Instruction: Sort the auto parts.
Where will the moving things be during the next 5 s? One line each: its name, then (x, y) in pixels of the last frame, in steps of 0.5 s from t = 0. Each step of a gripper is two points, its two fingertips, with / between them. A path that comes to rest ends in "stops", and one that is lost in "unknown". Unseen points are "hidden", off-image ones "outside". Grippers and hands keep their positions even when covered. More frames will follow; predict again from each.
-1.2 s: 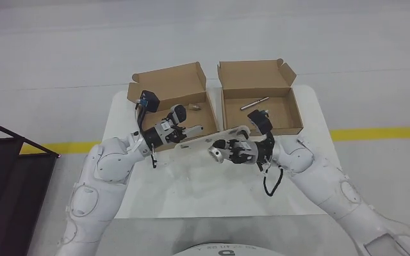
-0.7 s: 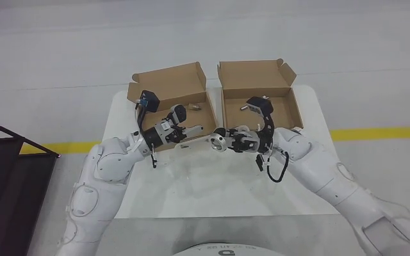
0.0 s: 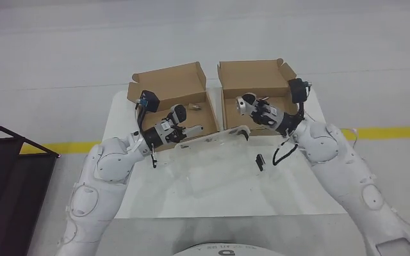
silver metal ring: (242, 106) (233, 110) (224, 111) (211, 113) (208, 115) (208, 114) (208, 113) (206, 109) (198, 105) (184, 105) (176, 104)
robot's left gripper: (183, 109)/(202, 129) (183, 109)/(202, 129) (194, 117)/(209, 136) (198, 114)/(212, 126) (205, 115)/(213, 119) (208, 115)/(209, 116) (209, 115)/(210, 115) (205, 111)/(205, 111) (195, 100)/(196, 100) (180, 102)/(180, 102) (177, 110)/(178, 110)
robot's right gripper: (238, 102)/(238, 101) (232, 105)/(232, 105) (220, 107)/(221, 106) (210, 108)/(211, 107) (206, 111)/(207, 111) (207, 112)/(207, 112) (206, 111)/(207, 111) (203, 114)/(212, 103) (227, 118)/(253, 89) (263, 131)/(273, 94) (291, 131)/(291, 93)

